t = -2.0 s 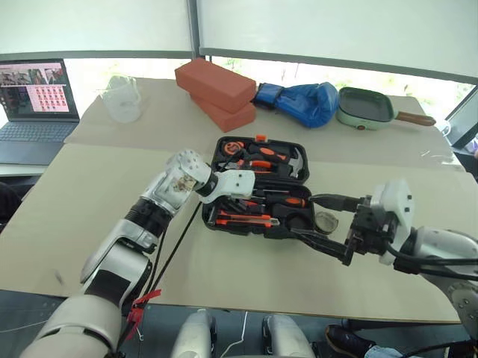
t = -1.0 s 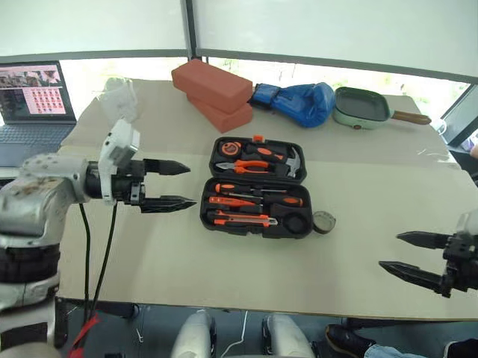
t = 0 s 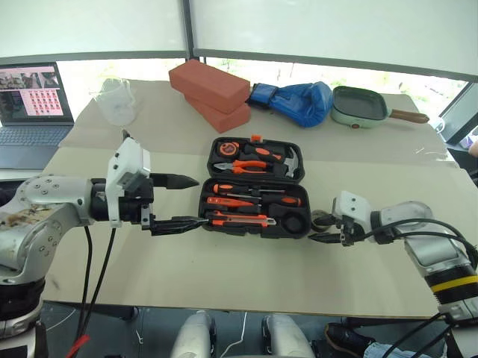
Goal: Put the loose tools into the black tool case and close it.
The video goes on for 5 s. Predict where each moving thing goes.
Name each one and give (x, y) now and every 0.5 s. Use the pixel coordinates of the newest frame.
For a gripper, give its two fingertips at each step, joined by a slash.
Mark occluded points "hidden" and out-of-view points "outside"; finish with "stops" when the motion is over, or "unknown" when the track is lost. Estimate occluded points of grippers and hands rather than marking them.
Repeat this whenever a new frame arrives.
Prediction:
black tool case: (255, 189) (257, 190) (258, 191) (259, 192) (259, 192) (259, 193) (259, 200) (255, 222) (252, 227) stops
roll of black tape: (320, 221) (314, 224) (307, 225) (300, 226) (299, 228) (299, 229) (301, 236) (302, 260) (299, 267) stops
left gripper: (199, 183)/(209, 221) (202, 184)/(211, 221) (204, 184)/(213, 221) (205, 183)/(215, 220) (192, 188)/(198, 206) (195, 196)/(195, 199) (202, 212)/(202, 216) (189, 233)/(191, 238) (158, 204)/(171, 215) (207, 175)/(205, 179) (210, 186)/(209, 189)
right gripper: (313, 222)/(308, 236) (306, 222)/(303, 235) (300, 218)/(296, 239) (294, 214)/(288, 242) (316, 203)/(312, 217) (322, 203)/(322, 205) (315, 214)/(315, 218) (320, 232)/(319, 237) (342, 212)/(333, 224) (312, 178)/(297, 187) (296, 181)/(295, 185)

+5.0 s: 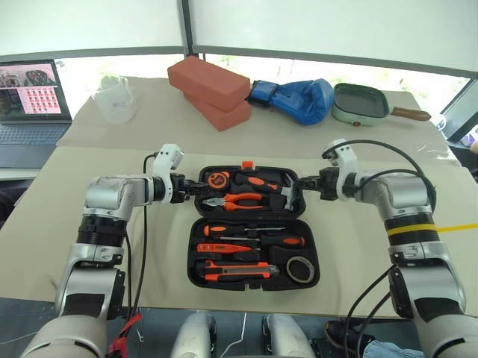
black tool case: (252, 228) (250, 224) (252, 183) (250, 202) (248, 219) (251, 222) (246, 221) (249, 220) (253, 219) (252, 219) (249, 217)
roll of black tape: (300, 269) (297, 266) (293, 232) hidden (285, 247) hidden hidden hidden hidden hidden hidden
left gripper: (210, 186)/(209, 189) (201, 180)/(200, 183) (201, 139)/(201, 144) (186, 170)/(193, 185) (155, 189)/(178, 204) (167, 172)/(176, 182) (206, 180)/(206, 183) (228, 197)/(227, 200) (250, 213)/(249, 217) (252, 210)/(250, 213) (256, 209)/(254, 213)
right gripper: (296, 181)/(295, 185) (298, 177)/(298, 181) (312, 147)/(311, 151) (314, 185)/(310, 196) (326, 213)/(311, 236) (300, 277)/(298, 281) (288, 260)/(288, 262) (286, 250)/(286, 253) (284, 240)/(284, 244) (273, 248)/(273, 250) (268, 246)/(268, 249)

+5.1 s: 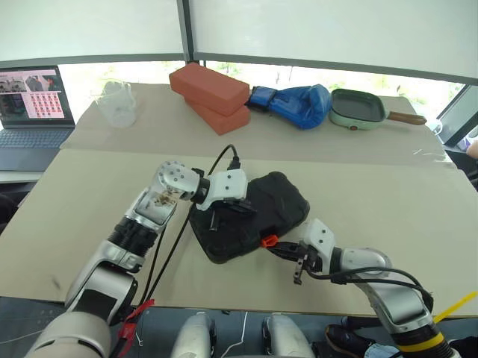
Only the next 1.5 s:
left gripper: (257, 210)/(255, 213) (263, 210)/(261, 213) (263, 208)/(261, 211) (212, 207)/(212, 224)
right gripper: (267, 245)/(267, 248) (267, 239)/(267, 242) (263, 228)/(263, 232) (301, 227)/(300, 249)

